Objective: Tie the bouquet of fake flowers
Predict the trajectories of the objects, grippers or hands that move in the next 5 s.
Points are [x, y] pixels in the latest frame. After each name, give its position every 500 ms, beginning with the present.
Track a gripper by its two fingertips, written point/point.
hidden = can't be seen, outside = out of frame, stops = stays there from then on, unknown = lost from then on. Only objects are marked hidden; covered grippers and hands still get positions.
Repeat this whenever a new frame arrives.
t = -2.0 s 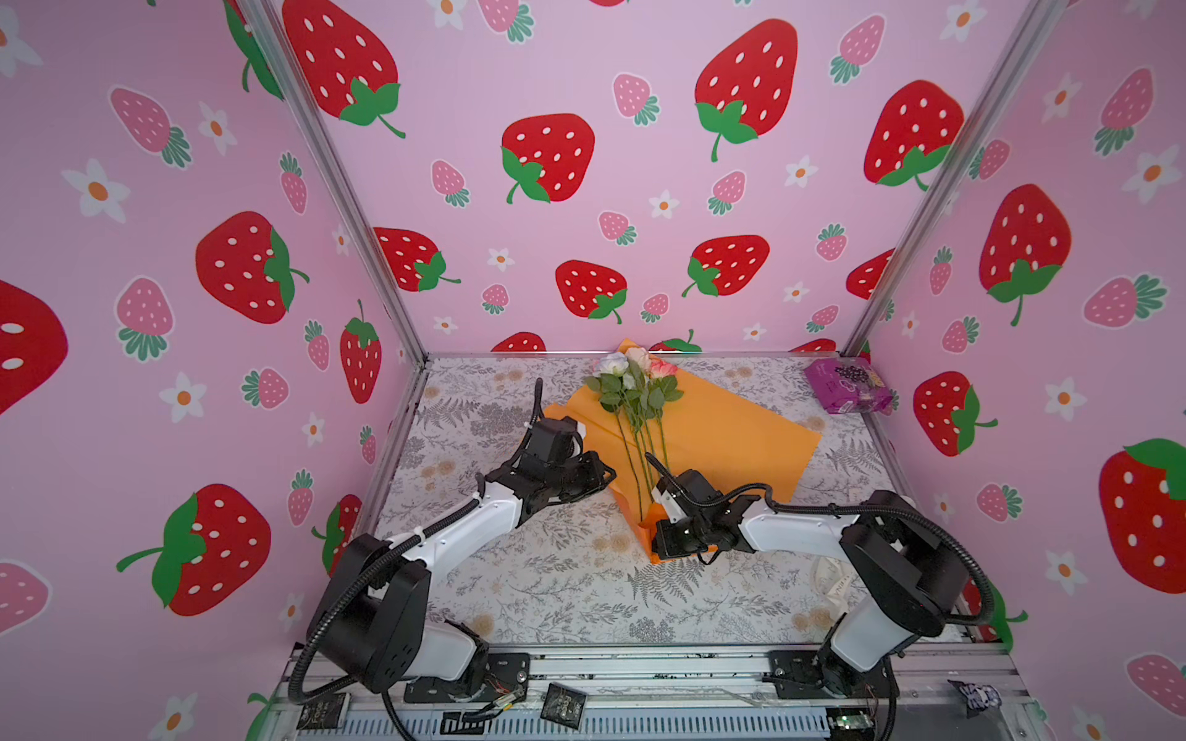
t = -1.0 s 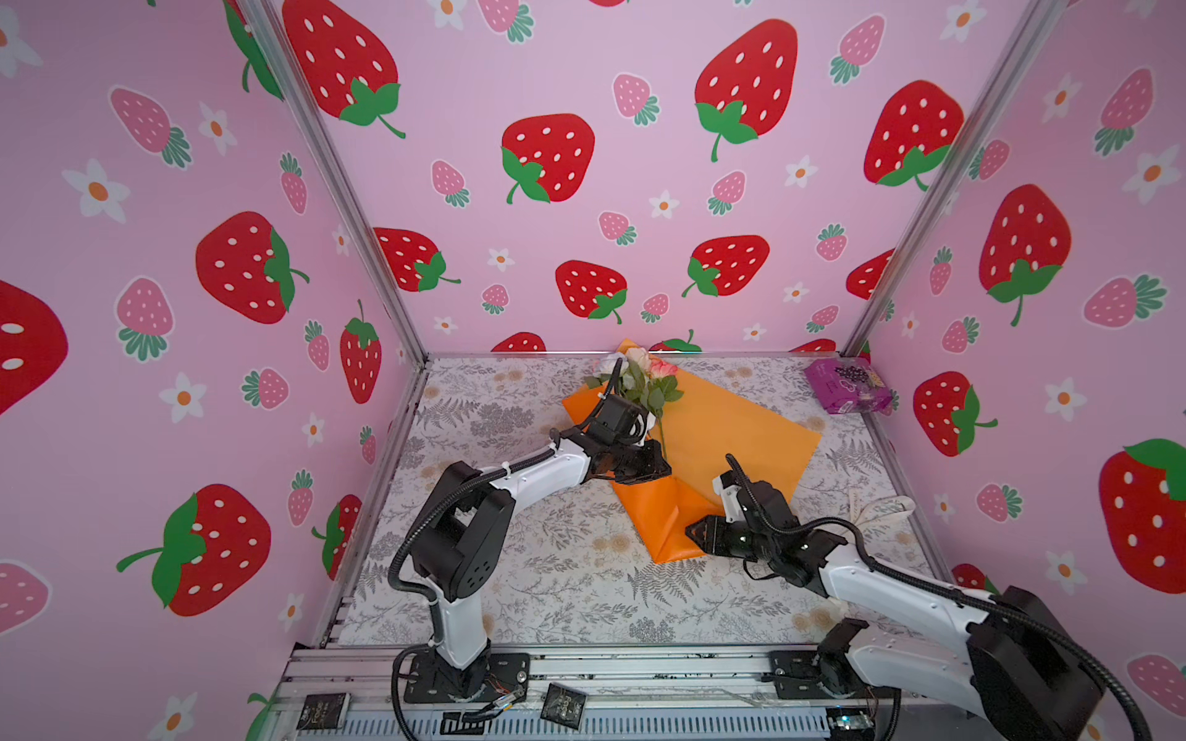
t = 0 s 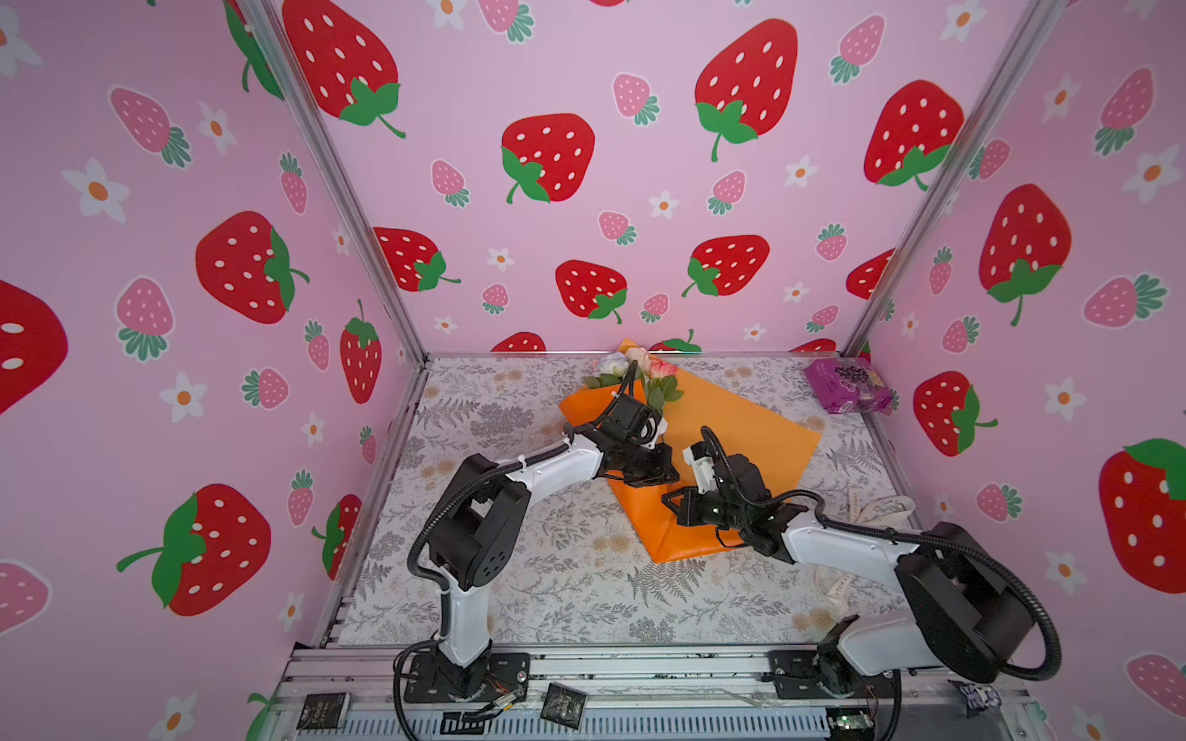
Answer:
robot's left gripper: [678, 479]/[679, 479] [672, 460]/[686, 459] [631, 469]/[642, 464] [642, 483]/[653, 479] [647, 491]/[657, 487] [651, 492]/[661, 489] [649, 472]/[662, 469] [631, 465]/[640, 461] [609, 433]/[617, 427] [587, 405]/[594, 397] [577, 390]/[586, 381]
robot's right gripper: [664, 502]/[664, 502] [680, 518]/[680, 518] [685, 523]/[685, 523] [688, 529]/[688, 529] [687, 508]/[700, 512] [658, 523]/[665, 524] [671, 546]/[678, 547] stops

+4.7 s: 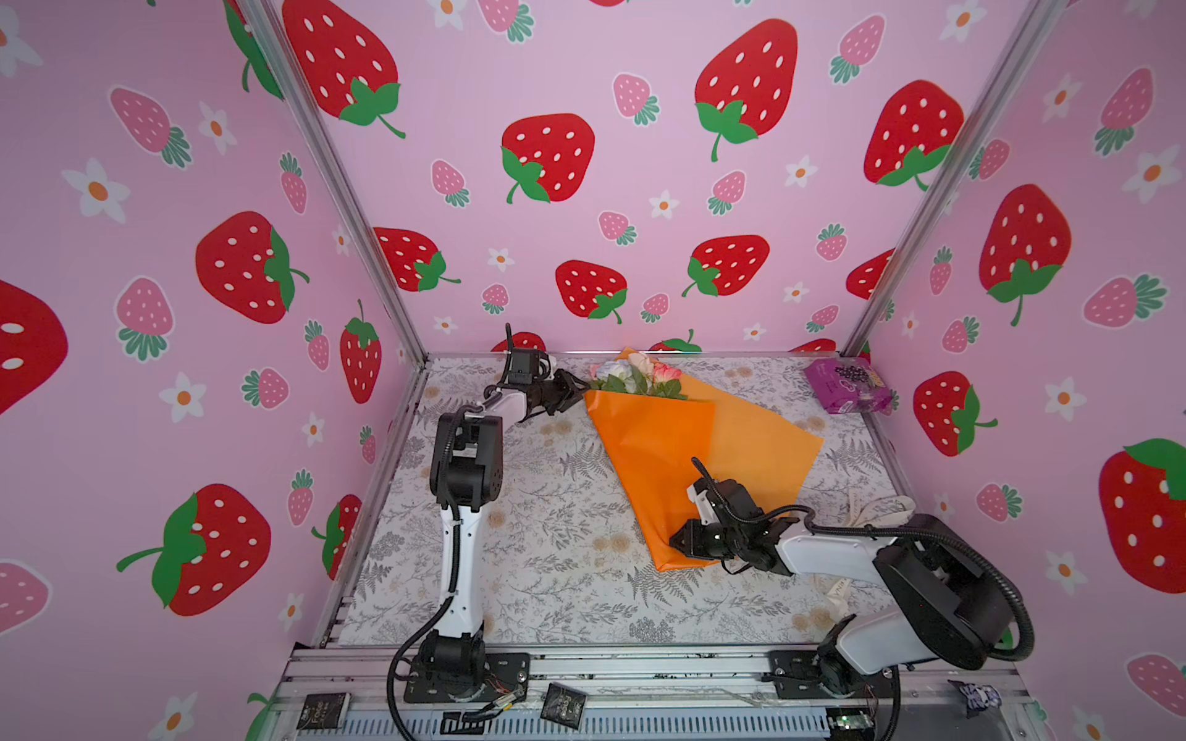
robot's left gripper: [582, 393]/[589, 385] [600, 405]/[609, 399] [651, 533]/[656, 532] [669, 546]/[675, 545] [693, 528]/[700, 527] [719, 532]/[725, 532] [720, 541]/[724, 541] [715, 543]/[719, 544] [718, 540]/[722, 540] [720, 538]/[725, 537] [729, 535]/[736, 535]
robot's right gripper: [671, 544]/[676, 545] [672, 543]/[678, 544] [676, 537]/[682, 539] [703, 512]/[712, 517] [757, 509]/[768, 518] [788, 507]/[802, 521] [788, 490]/[799, 503] [784, 473]/[793, 482] [787, 463]/[794, 471] [790, 465]/[791, 467] [789, 462]/[789, 462]

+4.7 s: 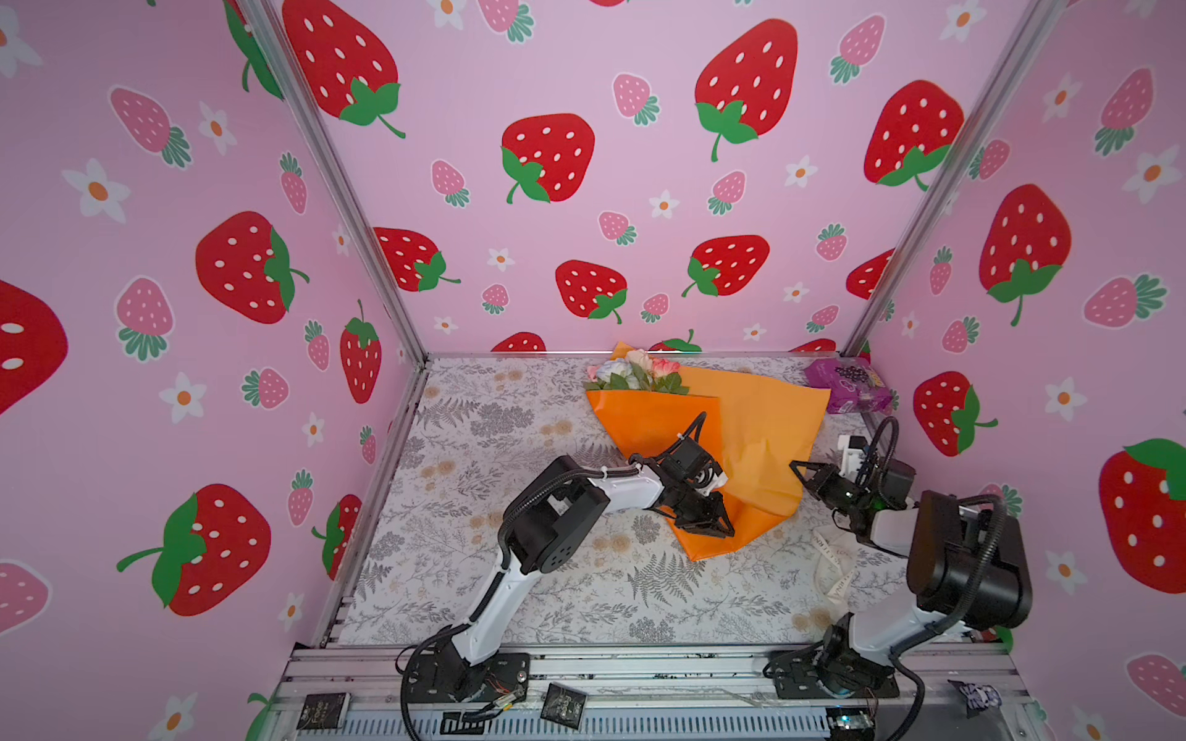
orange wrapping paper: [713, 445] [710, 444] [707, 443] [700, 442] [690, 441] [677, 444] stops
robot's left gripper: [725, 535]/[732, 535] [728, 533]/[735, 533] [737, 524]/[740, 524] [740, 532]/[742, 532] [727, 510]/[731, 510] [653, 492]/[657, 490] [628, 486]/[638, 481] [619, 468]/[636, 455] [624, 457]/[636, 445] [629, 460]/[633, 456] [628, 457]/[629, 456]
robot's right gripper: [792, 466]/[792, 466] [782, 447]/[782, 447] [774, 446]/[774, 446] [765, 443]/[765, 443] [739, 439]/[739, 439] [696, 444]/[696, 444] [662, 475]/[662, 475] [654, 476]/[656, 476] [643, 479]/[655, 477] [686, 476]/[693, 477] [690, 539]/[692, 539]

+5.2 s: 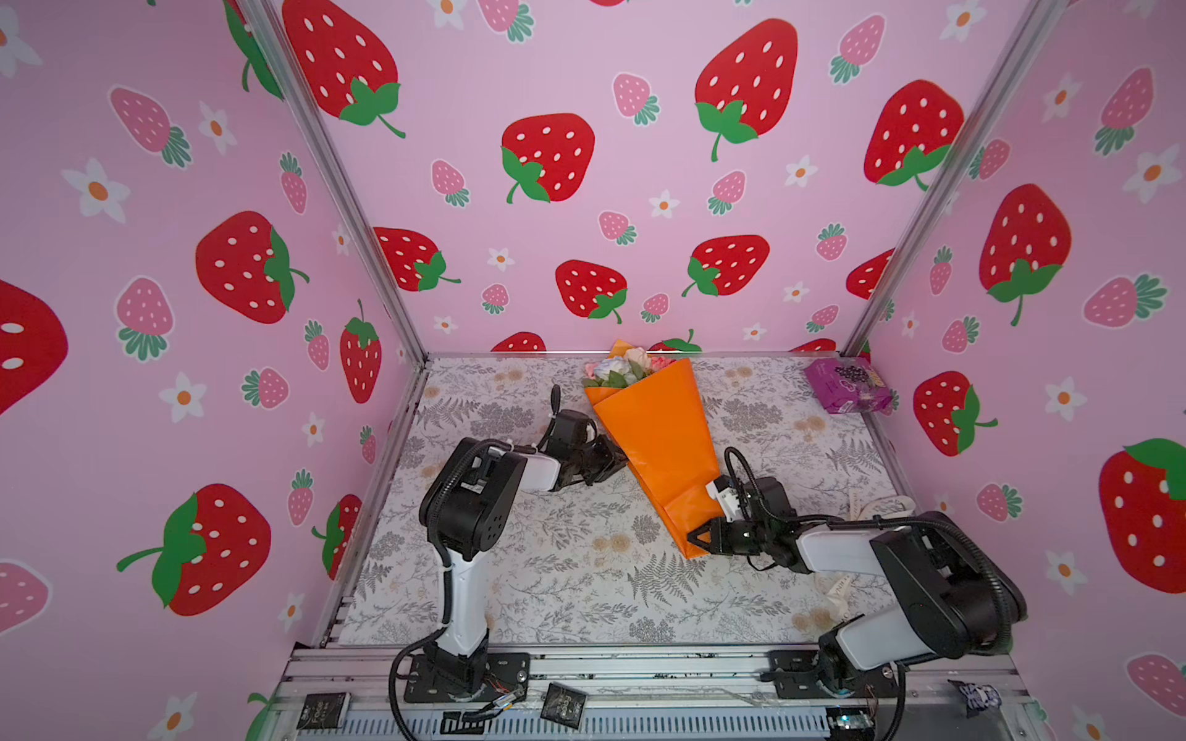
robot's left gripper: [624, 462]/[629, 457] [647, 459]/[654, 454] [677, 479]/[683, 477] [671, 483]/[677, 481] [672, 483]/[675, 482] [672, 487]/[672, 487] [670, 485]/[677, 483] [655, 465]/[673, 459] [627, 481]/[650, 468] [636, 469]/[643, 463] [618, 449]/[620, 448]
robot's right gripper: [689, 539]/[691, 539] [689, 538]/[691, 538] [689, 531]/[694, 532] [706, 438]/[708, 438] [693, 408]/[694, 409] [694, 381]/[697, 383] [704, 362]/[712, 368] [718, 453]/[732, 460] [716, 476]/[730, 482] [704, 474]/[712, 478] [684, 472]/[686, 474]

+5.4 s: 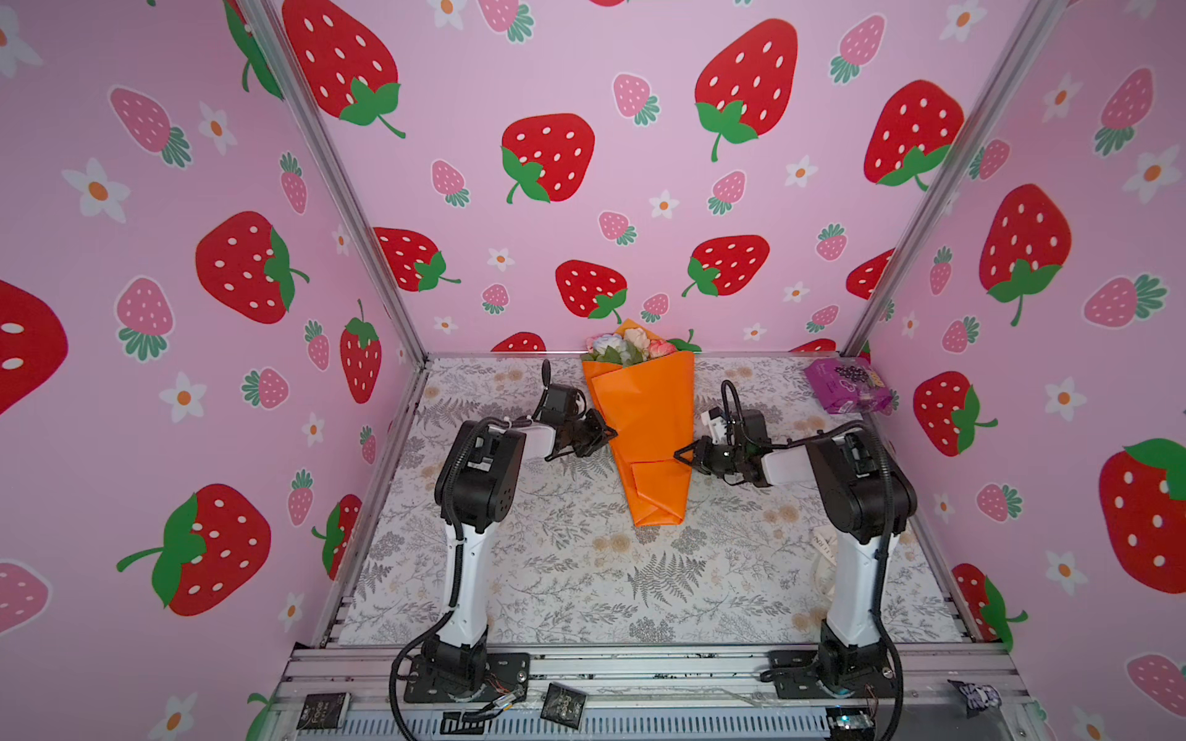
cream ribbon: [851, 546] [851, 546] [851, 546] [851, 546] [845, 556] [733, 500] [672, 493] [667, 504] [667, 508] [645, 517] [622, 526]
robot's left gripper: [613, 433]/[615, 432] [596, 440]/[610, 429] [589, 455]/[606, 446] [573, 458]/[596, 453] [560, 465]/[584, 460] [578, 461]/[602, 459] [634, 483]/[654, 483] [650, 477]/[657, 476] [654, 476]/[654, 476] [640, 461]/[640, 461] [576, 452]/[576, 452]
robot's right gripper: [677, 455]/[678, 457] [704, 436]/[717, 444] [833, 484]/[847, 498] [848, 524]/[865, 539] [850, 515]/[850, 515] [723, 452]/[723, 452] [663, 483]/[663, 483] [658, 495]/[658, 495] [659, 501]/[660, 501] [667, 523]/[667, 523] [681, 514]/[685, 513]

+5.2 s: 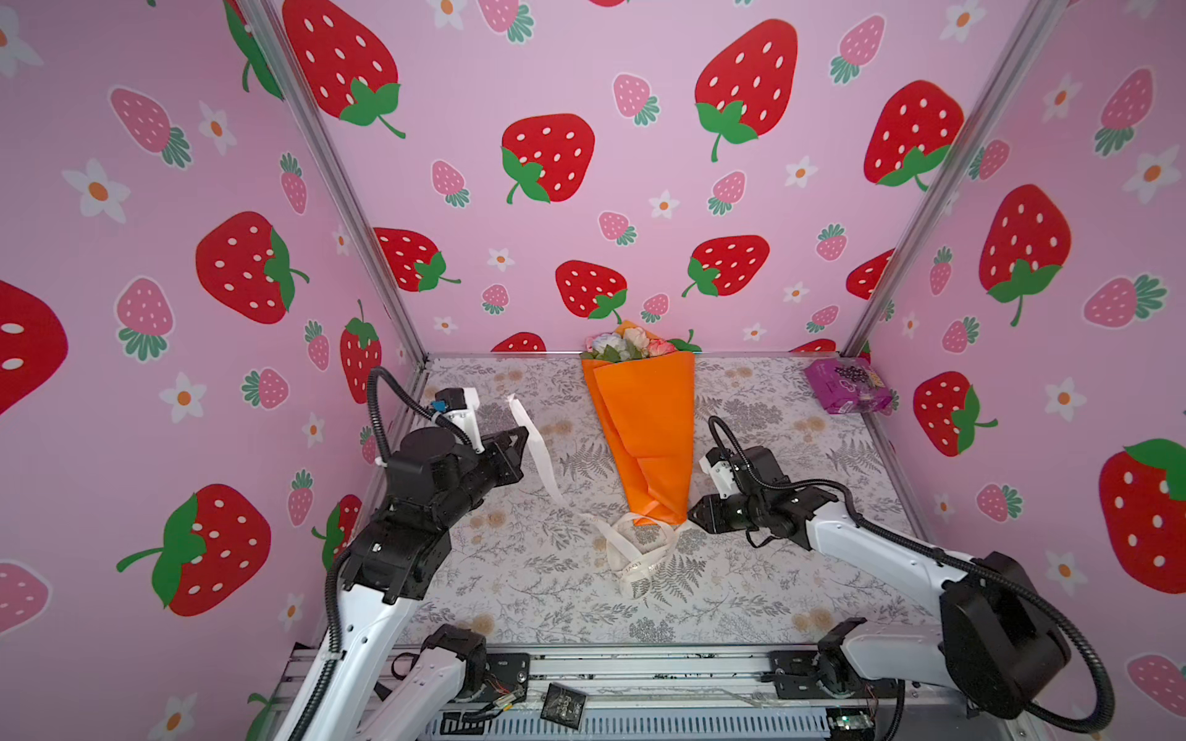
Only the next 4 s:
cream ribbon: [613, 530] [590, 539] [587, 541] [620, 532] [662, 521] stops
robot's left gripper: [528, 437]/[528, 437] [458, 445]/[458, 445] [468, 450]/[468, 450] [430, 454]/[430, 454] [382, 451]/[382, 451] [404, 481]/[404, 481] [407, 484]/[407, 484] [388, 482]/[388, 482] [381, 477]/[404, 461]
robot's right gripper: [689, 518]/[697, 517] [687, 523]/[703, 528] [696, 524]/[697, 525] [827, 451]/[827, 451] [948, 453]/[948, 453] [962, 473]/[962, 473] [931, 487]/[932, 488] [897, 484]/[897, 484] [882, 449]/[904, 466]

